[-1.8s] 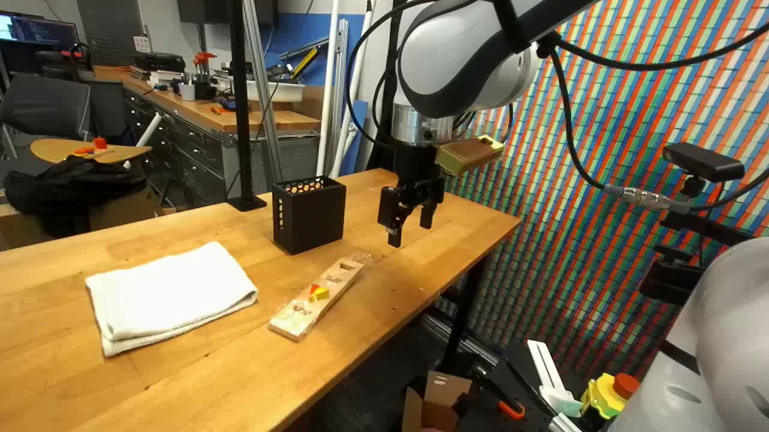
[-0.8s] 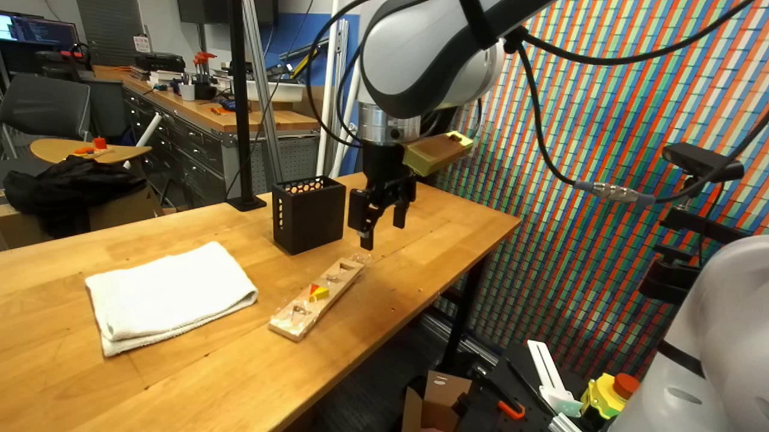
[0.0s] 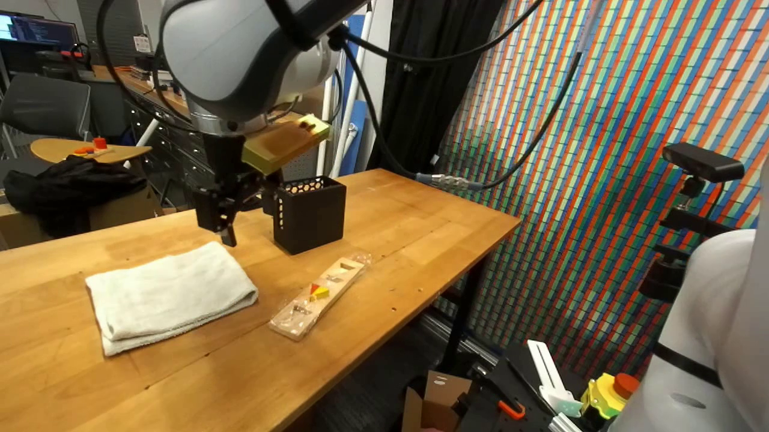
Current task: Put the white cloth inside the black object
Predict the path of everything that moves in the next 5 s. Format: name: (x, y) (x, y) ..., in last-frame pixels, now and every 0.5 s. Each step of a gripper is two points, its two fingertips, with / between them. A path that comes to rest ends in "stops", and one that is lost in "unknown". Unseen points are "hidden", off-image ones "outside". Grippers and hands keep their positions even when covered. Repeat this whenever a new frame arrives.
white cloth: (169, 295) (169, 295) (169, 295) (175, 293) (181, 291) (193, 283) (220, 248) (259, 194) (281, 188) (301, 185) (310, 187)
gripper: (269, 214)/(233, 243) (211, 219)/(172, 248) (197, 252)/(156, 280) (198, 276)/(162, 301) (190, 283)/(177, 293) (192, 269)/(191, 269) (206, 226)/(205, 227) (238, 170)/(237, 171) (295, 135)/(294, 136) (315, 153)/(314, 154) (314, 175)/(313, 176)

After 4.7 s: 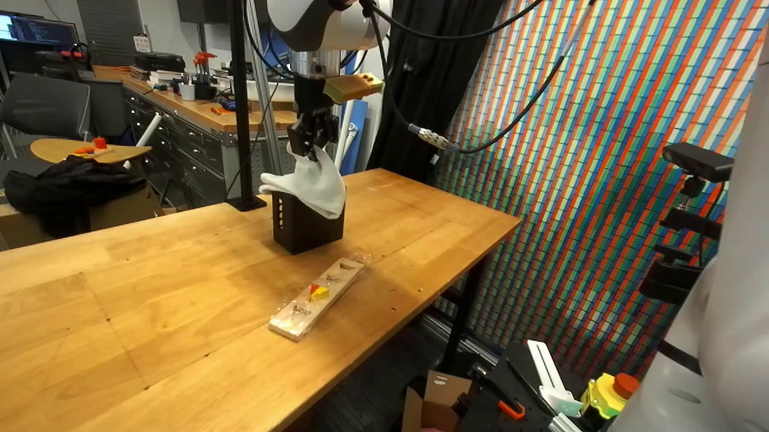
gripper: (316, 164)/(314, 164) (313, 187)/(312, 188) (313, 196)/(312, 196) (316, 195)/(315, 195) (320, 194)/(319, 195) (319, 195)/(318, 196) (322, 194)/(314, 197) (328, 179)/(305, 189) (330, 159)/(304, 171) (323, 157)/(307, 165) (316, 171)/(315, 171)

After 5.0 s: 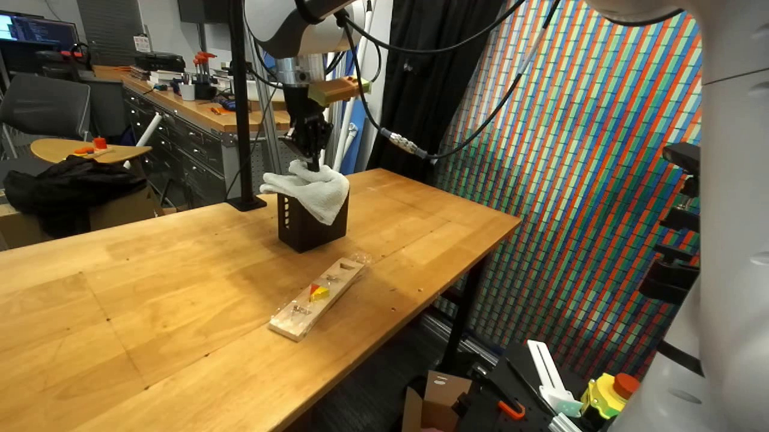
gripper: (316, 171)/(315, 171) (315, 182)/(315, 182) (316, 195)/(316, 195) (319, 210)/(319, 210) (318, 210)/(318, 210) (319, 201)/(319, 201) (324, 181)/(324, 181) (328, 177)/(328, 177) (331, 173)/(331, 173) (339, 175)/(338, 175) (340, 181)/(339, 181)

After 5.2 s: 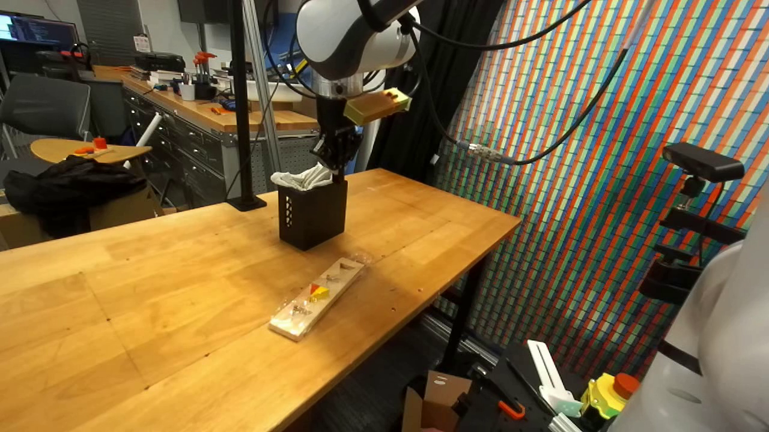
gripper: (339, 182)/(339, 182) (334, 174)/(334, 174) (324, 172)/(324, 172) (320, 180)/(320, 180) (322, 205)/(322, 206) (326, 212)/(325, 212) (324, 204)/(324, 204) (314, 176)/(314, 176) (303, 168)/(303, 169) (291, 169)/(291, 170) (288, 172)/(288, 172)

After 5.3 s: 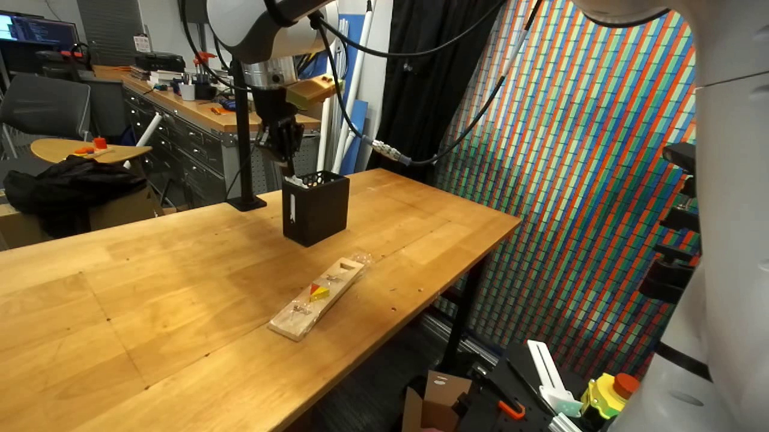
gripper: (290, 174)/(290, 175) (297, 176)/(297, 177) (308, 177)/(308, 178) (311, 179)/(310, 179) (298, 176)/(297, 176) (284, 177)/(284, 177) (279, 173)/(278, 174) (278, 174)/(278, 174) (281, 175)/(281, 175) (291, 175)/(291, 175) (293, 176)/(293, 176)

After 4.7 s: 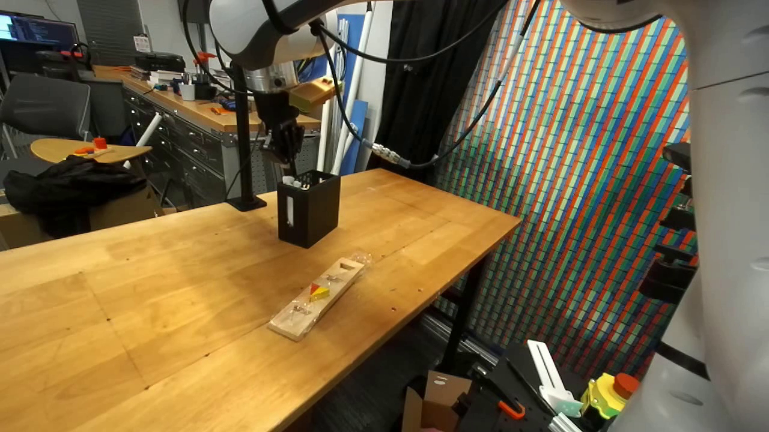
gripper: (292, 176)/(292, 176) (293, 173)/(293, 174) (286, 170)/(286, 170) (287, 179)/(287, 180) (293, 181)/(293, 181) (297, 183)/(297, 183) (299, 186)/(299, 186) (304, 192)/(304, 192) (311, 201)/(311, 201) (313, 205)/(313, 205) (314, 216)/(314, 217)

